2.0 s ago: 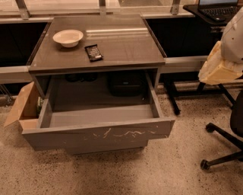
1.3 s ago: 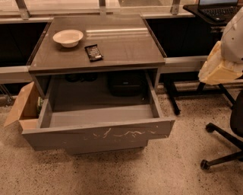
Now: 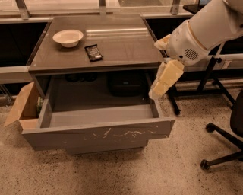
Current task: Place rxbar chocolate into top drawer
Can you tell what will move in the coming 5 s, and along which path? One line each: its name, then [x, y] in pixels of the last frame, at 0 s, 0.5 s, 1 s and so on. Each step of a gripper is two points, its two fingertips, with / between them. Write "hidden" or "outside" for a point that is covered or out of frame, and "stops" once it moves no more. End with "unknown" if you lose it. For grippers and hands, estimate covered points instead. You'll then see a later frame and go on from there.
white robot gripper with yellow fingers: [151, 97]/[155, 45] [145, 93]/[151, 44] [125, 84]/[137, 42] [108, 76]/[125, 40] [105, 74]/[123, 40] [102, 72]/[121, 39] [94, 67]/[117, 38] [86, 64]/[110, 38] [80, 62]/[106, 38] [78, 61]/[105, 38] [81, 60]/[102, 43]

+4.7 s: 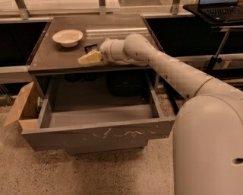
black rxbar chocolate bar: [94, 53] [94, 53] [94, 51] [92, 45] [83, 32] [82, 31] [84, 42] [86, 59] [93, 78] [96, 87] [98, 95]
white robot gripper with yellow fingers: [79, 61]/[106, 39] [81, 59]/[99, 45] [86, 53]/[96, 44] [87, 45]/[93, 38] [80, 33]/[85, 24] [79, 33]/[84, 23] [80, 44]/[83, 34] [82, 62]/[85, 51] [88, 81]/[91, 71] [91, 89]/[93, 79] [94, 97]/[96, 88]

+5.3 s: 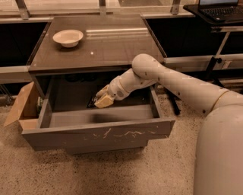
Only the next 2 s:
black rxbar chocolate bar: [99, 102] [99, 106] [100, 109] [101, 111] [102, 114]
white robot gripper with yellow fingers: [95, 104]/[96, 95] [95, 108]/[97, 99] [96, 111]/[98, 98] [97, 115]/[100, 96] [98, 118]/[101, 93]

